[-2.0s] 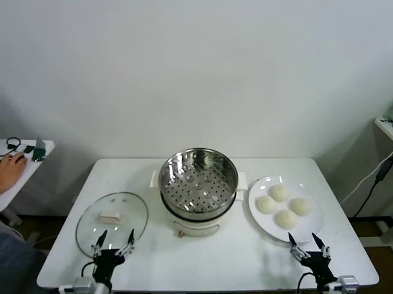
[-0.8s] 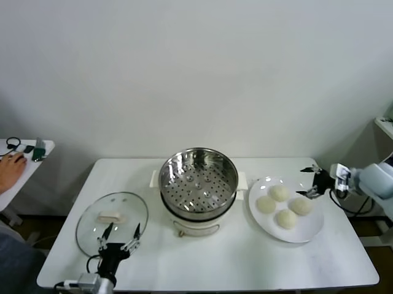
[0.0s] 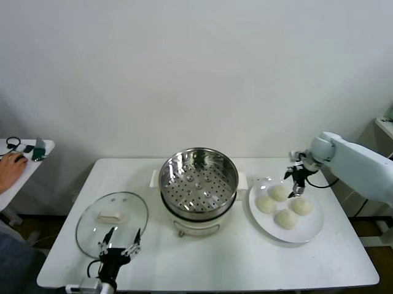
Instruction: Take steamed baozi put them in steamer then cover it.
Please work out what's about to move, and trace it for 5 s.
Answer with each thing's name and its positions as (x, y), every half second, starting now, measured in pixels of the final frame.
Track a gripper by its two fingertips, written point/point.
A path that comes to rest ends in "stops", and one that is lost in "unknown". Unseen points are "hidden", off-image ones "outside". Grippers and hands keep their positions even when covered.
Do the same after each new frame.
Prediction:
white baozi: (279, 193) (278, 193) (275, 186) (257, 158) (215, 151) (202, 167) (199, 171) stops
robot's right gripper: (286, 180)/(289, 199) (279, 185)/(282, 200) (277, 183)/(281, 196) (249, 143)/(258, 156) (204, 152)/(220, 158) (196, 169)/(212, 172) (190, 168)/(210, 171) (208, 154)/(229, 164) (269, 165)/(280, 187) (274, 190)/(280, 212) (269, 193)/(272, 214)

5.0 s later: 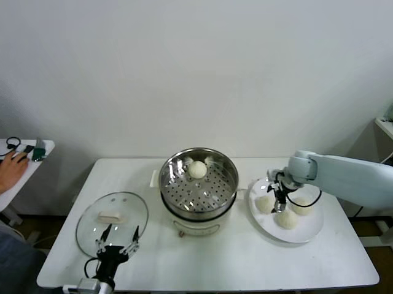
white baozi: (266, 204) (265, 203) (270, 189) (246, 154) (201, 162) (188, 171) (184, 177) (180, 183) stops
robot's left gripper: (111, 226)/(137, 227) (111, 226)/(137, 227) (112, 225)/(138, 227) (112, 222)/(139, 224) (108, 219)/(135, 221) (108, 219)/(135, 221) (109, 219)/(135, 220) (110, 217)/(137, 218) (110, 218)/(137, 219) stops
robot's right gripper: (269, 193)/(272, 214) (267, 196)/(270, 213) (272, 182)/(274, 199) (249, 141)/(252, 159) (196, 154)/(200, 173) (182, 175)/(187, 192) (179, 173)/(184, 194) (220, 157)/(227, 178) (277, 186)/(286, 208) (289, 205)/(296, 227) (286, 208)/(291, 229)

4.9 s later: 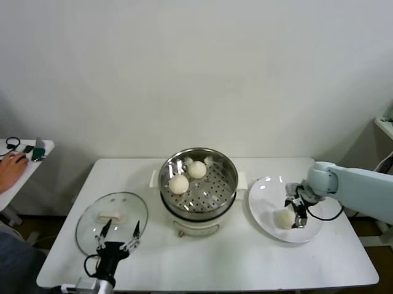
white baozi: (287, 219) (284, 218) (273, 175) (218, 160) (203, 191) (199, 202) stops
robot's right gripper: (287, 207)/(293, 229) (285, 210)/(289, 226) (265, 165)/(274, 180) (202, 160)/(220, 169) (196, 193)/(215, 195) (190, 202)/(212, 203) (205, 181)/(229, 188) (278, 161)/(295, 181) (308, 188)/(319, 209) (303, 194)/(311, 214) (299, 199)/(304, 214)

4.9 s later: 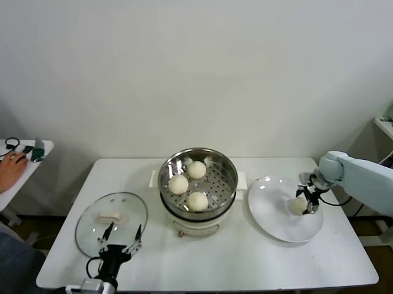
white baozi: (299, 206) (285, 177) (270, 155) (247, 167) (225, 178) (216, 184) stops
robot's left gripper: (113, 224)/(140, 226) (113, 223)/(139, 224) (115, 218)/(141, 220) (112, 220)/(139, 222) (112, 220)/(138, 222) (111, 219)/(137, 221) (109, 219)/(136, 221) (109, 214)/(136, 216) (107, 214)/(135, 217) (90, 207)/(118, 215) (88, 210)/(104, 222)
robot's right gripper: (298, 197)/(305, 215) (298, 188)/(303, 203) (261, 143)/(267, 159) (218, 155)/(224, 171) (214, 174)/(220, 190) (213, 171)/(221, 191) (216, 135)/(215, 156) (262, 123)/(248, 140) (299, 147)/(279, 158) (307, 204)/(284, 210) (305, 216)/(281, 218)

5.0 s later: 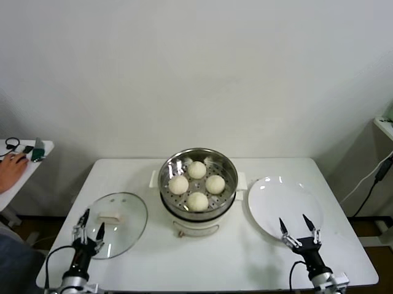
glass lid with white handle: (112, 225) (112, 225) (111, 223) (107, 212) (102, 201) (108, 190) (156, 179) (196, 174) (203, 177) (199, 179) (198, 180)
robot's left gripper: (88, 210)/(104, 222) (97, 210)/(105, 223) (101, 204)/(105, 214) (102, 209)/(103, 211) (93, 201)/(93, 202) (91, 171)/(92, 173) (141, 161)/(142, 162) (185, 154)/(186, 156) (195, 157)/(195, 158) (191, 160)/(191, 161) (191, 161)/(191, 164)
robot's right gripper: (305, 216)/(281, 218) (307, 222)/(282, 222) (309, 225)/(284, 225) (308, 223)/(283, 223) (309, 222)/(284, 222) (306, 222)/(281, 223) (310, 223)/(285, 224) (314, 225)/(289, 225) (316, 225)/(291, 226) stops

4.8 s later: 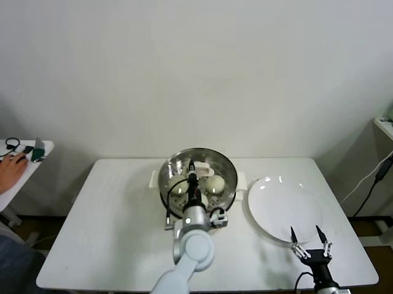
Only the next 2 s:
robot's left gripper: (190, 162)/(190, 163) (190, 159)/(191, 167) (171, 158)/(185, 175) (130, 180)/(156, 190) (112, 208)/(138, 210)
robot's right gripper: (319, 227)/(293, 227) (319, 228)/(293, 227) (317, 225)/(291, 225) (311, 222)/(285, 222) (307, 222)/(281, 223)

